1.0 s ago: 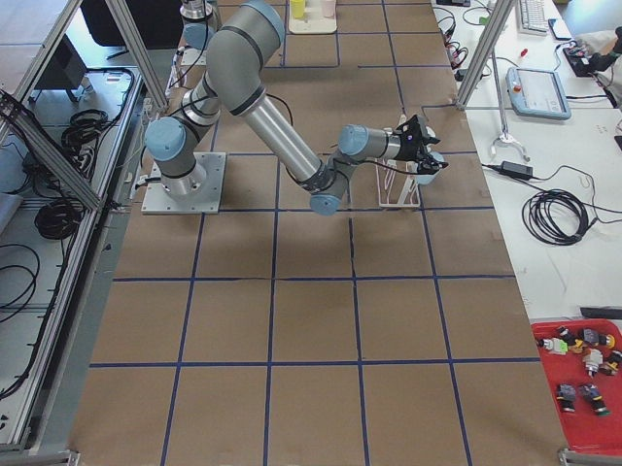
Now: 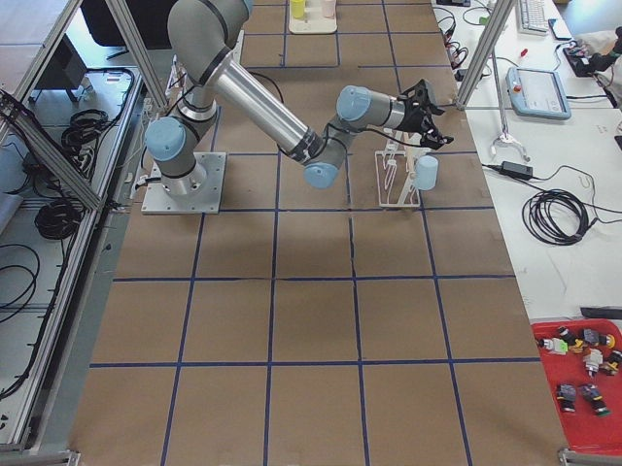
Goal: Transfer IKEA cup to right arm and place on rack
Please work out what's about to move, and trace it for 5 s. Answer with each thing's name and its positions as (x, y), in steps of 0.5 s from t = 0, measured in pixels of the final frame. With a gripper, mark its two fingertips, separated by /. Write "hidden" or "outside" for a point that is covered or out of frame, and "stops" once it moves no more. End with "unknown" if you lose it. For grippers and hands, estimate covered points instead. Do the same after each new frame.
robot's right gripper: (444, 115)/(452, 141) (427, 90)/(431, 118) (392, 80)/(393, 106) (350, 74)/(348, 98) (329, 62)/(327, 83) (325, 59)/(324, 79) stops

